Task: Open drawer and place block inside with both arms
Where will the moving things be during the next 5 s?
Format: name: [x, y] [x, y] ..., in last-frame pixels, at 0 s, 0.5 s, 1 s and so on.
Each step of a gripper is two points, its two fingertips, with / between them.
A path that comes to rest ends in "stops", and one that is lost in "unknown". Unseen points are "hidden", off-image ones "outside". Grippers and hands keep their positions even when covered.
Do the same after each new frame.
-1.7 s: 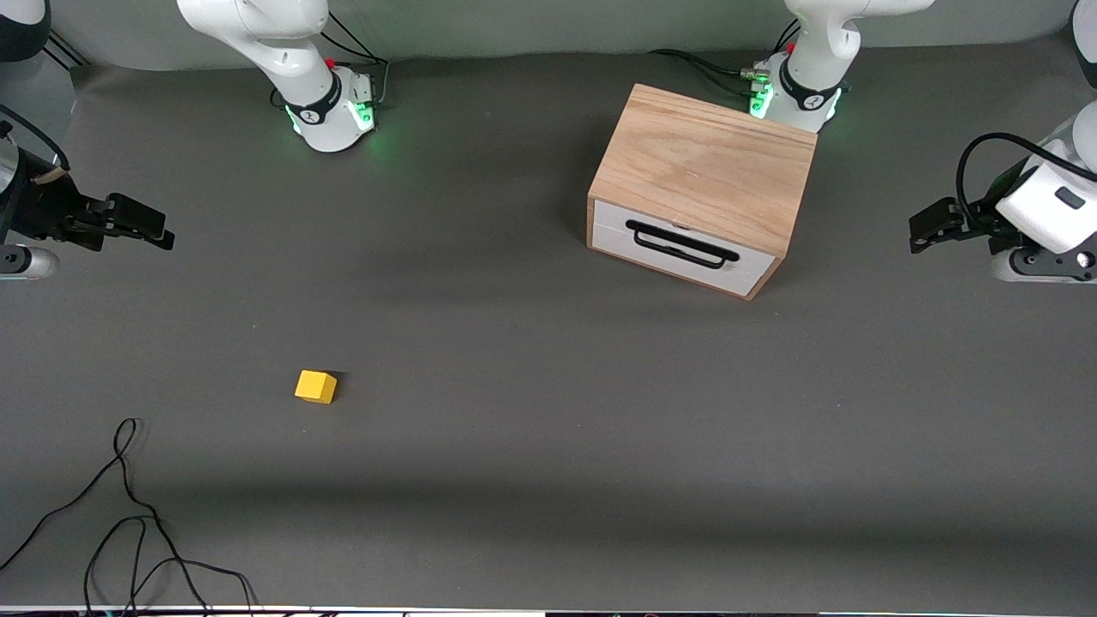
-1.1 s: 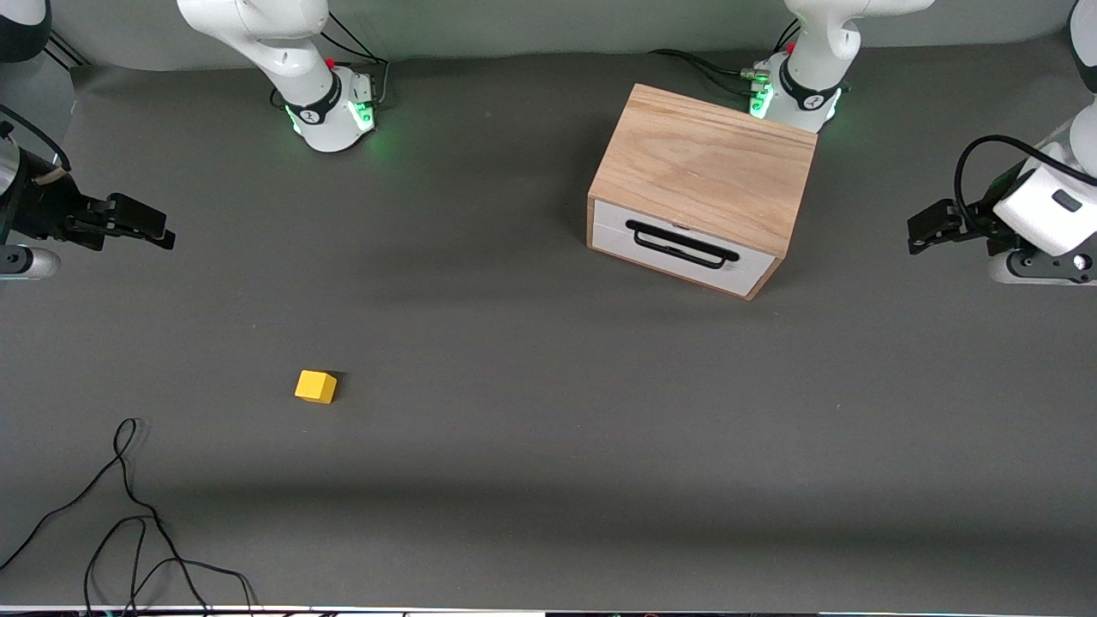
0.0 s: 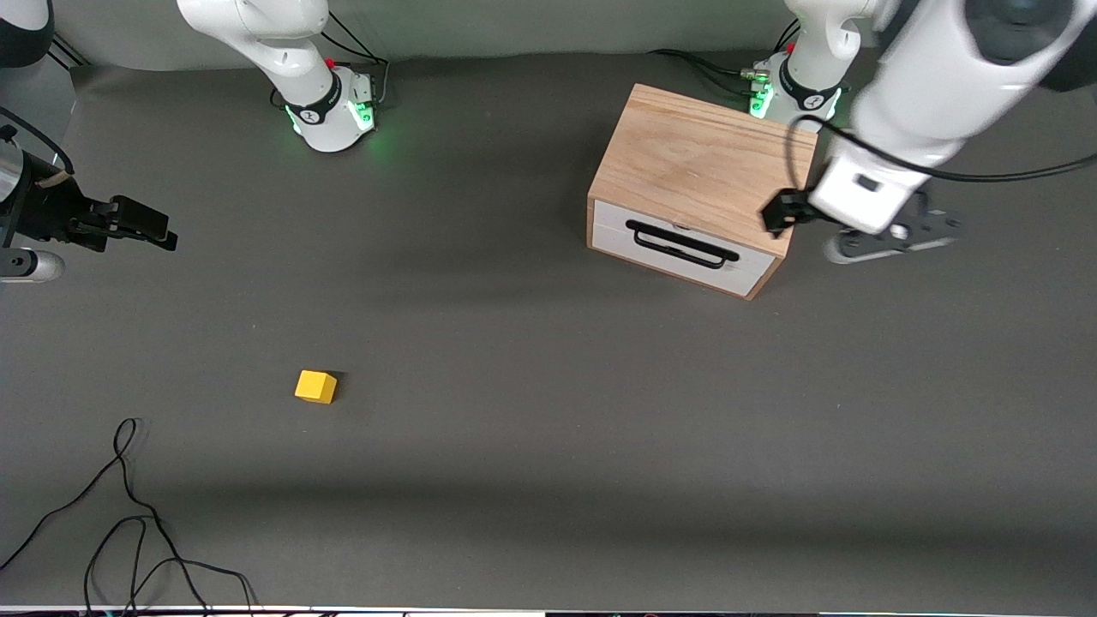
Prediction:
yellow block: [315, 387] [315, 387] [315, 387] [315, 387] [315, 387] [315, 387] [322, 387] [311, 383] [276, 361] [215, 297] [194, 271]
white-fronted wooden drawer with black handle: [692, 219] [692, 219] [692, 219] [692, 219] [692, 219] [692, 219] [692, 219] [692, 221] [689, 227] [681, 247] [675, 261]
robot's left gripper: [772, 232]/[838, 217] [664, 234]/[712, 196] [653, 245]/[682, 193] [668, 253]/[691, 200] [669, 274]/[688, 225] [665, 284]/[682, 236] [664, 289]/[681, 243] [662, 297]/[678, 252] [658, 308]/[675, 263] [647, 339]/[664, 293] [637, 356]/[653, 310]
robot's right gripper: [109, 245]/[173, 244] [127, 264]/[189, 263] [177, 319]/[232, 318] [242, 352]/[288, 353] [272, 371]/[315, 372] [284, 385]/[325, 386] [310, 389]/[348, 392] [314, 394]/[338, 396] [269, 369]/[297, 370] [194, 289]/[228, 290] [184, 276]/[220, 277]

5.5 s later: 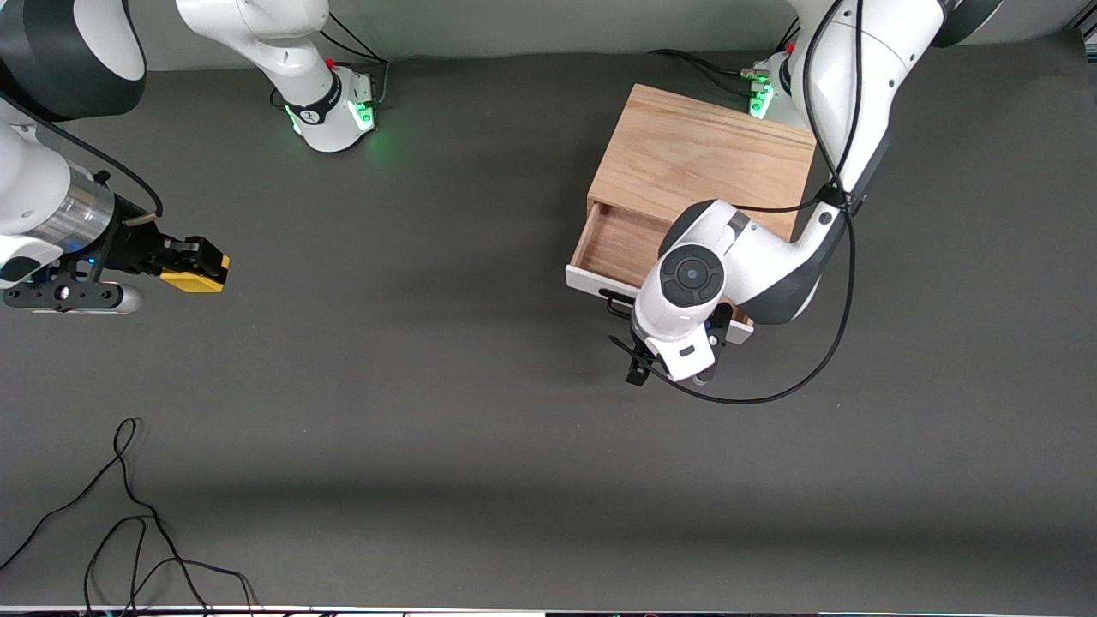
yellow block: [195, 273] [252, 273] [336, 273] [415, 273] [493, 266] [571, 255] [623, 250] [629, 257] stops
robot's left gripper: [635, 369]/[650, 323] [636, 377]/[651, 330] [648, 411]/[665, 362] [794, 385]/[826, 334] [931, 320]/[983, 285] [948, 266]/[1013, 251] [935, 261]/[1005, 255] [932, 259]/[1004, 257] [917, 257]/[989, 258] stops
robot's right gripper: [187, 277]/[222, 277] [239, 276]/[274, 278] [328, 273]/[363, 279] [400, 277]/[433, 286] [500, 269]/[533, 278] [574, 263]/[605, 268] [603, 252]/[632, 256] [611, 264]/[639, 268] [613, 265]/[640, 272] [611, 265]/[641, 274] [604, 260]/[652, 274]

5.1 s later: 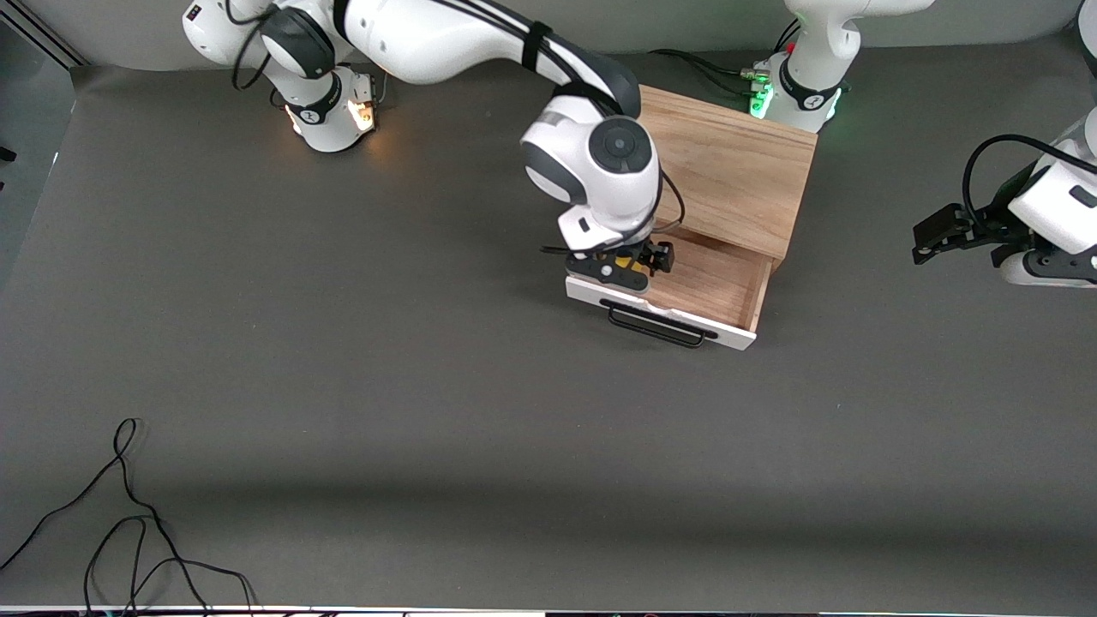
robot's left gripper: [919, 257]/[992, 259] [921, 256]/[994, 260] [929, 251]/[1004, 255] [937, 251]/[1014, 254] stops
robot's right gripper: [601, 257]/[649, 271] [519, 228]/[576, 248] [287, 211]/[351, 229] [137, 233]/[201, 241] [106, 278]/[165, 284] [109, 287]/[168, 292] [109, 285]/[168, 290] [88, 277]/[145, 283] [87, 238]/[147, 240] [78, 252]/[141, 253] [93, 258]/[156, 258]

